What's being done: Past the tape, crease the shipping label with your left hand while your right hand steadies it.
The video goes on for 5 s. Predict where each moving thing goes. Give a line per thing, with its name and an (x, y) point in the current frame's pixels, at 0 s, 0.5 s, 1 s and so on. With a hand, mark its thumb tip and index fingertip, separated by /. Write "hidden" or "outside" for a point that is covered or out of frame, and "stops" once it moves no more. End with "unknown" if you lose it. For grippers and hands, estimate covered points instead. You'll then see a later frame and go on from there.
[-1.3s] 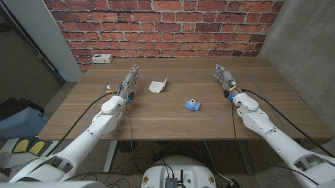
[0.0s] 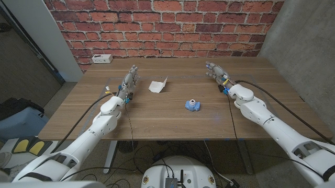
right robot hand: (206, 74)/(206, 64) (204, 72)/(202, 63) (201, 70)/(198, 61) (198, 68)/(194, 60) (192, 64)/(190, 59) (188, 63)/(186, 58) (183, 64)/(182, 59) (180, 65)/(178, 60) (176, 66)/(175, 62) (173, 69)/(172, 65) (171, 72)/(170, 68)

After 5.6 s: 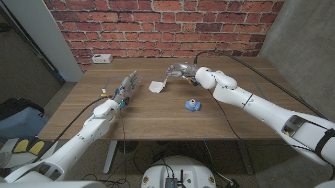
left robot hand: (130, 77)/(136, 71) (130, 77)/(136, 71) (130, 77)/(136, 72) (130, 78)/(136, 72) (129, 78)/(135, 73) (129, 78)/(135, 72) (129, 78)/(136, 72) (130, 78)/(137, 73) (133, 78)/(142, 73) (136, 77)/(144, 72) (138, 76)/(147, 71)
right robot hand: (169, 74)/(167, 71) (166, 76)/(164, 74) (163, 79)/(161, 77) (161, 82)/(160, 79) (162, 84)/(161, 81) (164, 87)/(164, 85) (166, 89)/(165, 88) (165, 90)/(164, 91) stops

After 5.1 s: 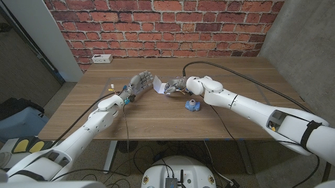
left robot hand: (139, 76)/(147, 71) (141, 75)/(149, 71) (143, 75)/(152, 72) (146, 76)/(155, 73) (149, 76)/(158, 74) stops
right robot hand: (166, 91)/(165, 92) (166, 92)/(165, 92) (166, 92)/(165, 92) (169, 88)/(167, 89) (171, 85)/(169, 85) (172, 83)/(169, 83) (171, 84)/(168, 84) (169, 84)/(167, 85) (169, 85)/(167, 85) (171, 85)/(169, 86) (172, 86)/(170, 88)

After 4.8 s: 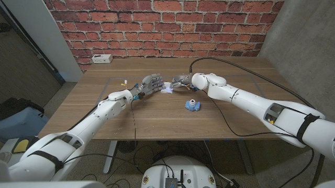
left robot hand: (151, 76)/(160, 74) (151, 74)/(160, 73) (152, 74)/(159, 73) (153, 74)/(157, 74) (152, 75)/(155, 75) (152, 75)/(156, 74) (152, 75)/(157, 75) (154, 76)/(159, 76) (156, 77)/(161, 79) (158, 79)/(162, 82) (158, 80)/(163, 84)

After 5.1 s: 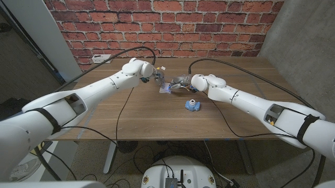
left robot hand: (159, 80)/(163, 84) (159, 80)/(163, 85) (159, 80)/(162, 84) (159, 78)/(163, 82) (158, 78)/(163, 83) (157, 79)/(161, 85) (157, 80)/(161, 86) (158, 80)/(162, 85) (159, 80)/(164, 84) (162, 78)/(166, 78) (163, 76)/(167, 74)

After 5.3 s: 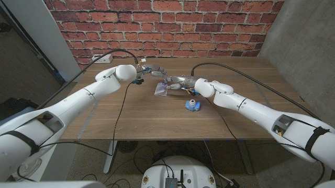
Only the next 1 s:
left robot hand: (162, 75)/(166, 73) (160, 71)/(164, 67) (159, 67)/(162, 60)
right robot hand: (167, 87)/(164, 81) (169, 82)/(166, 76) (171, 76)/(168, 71)

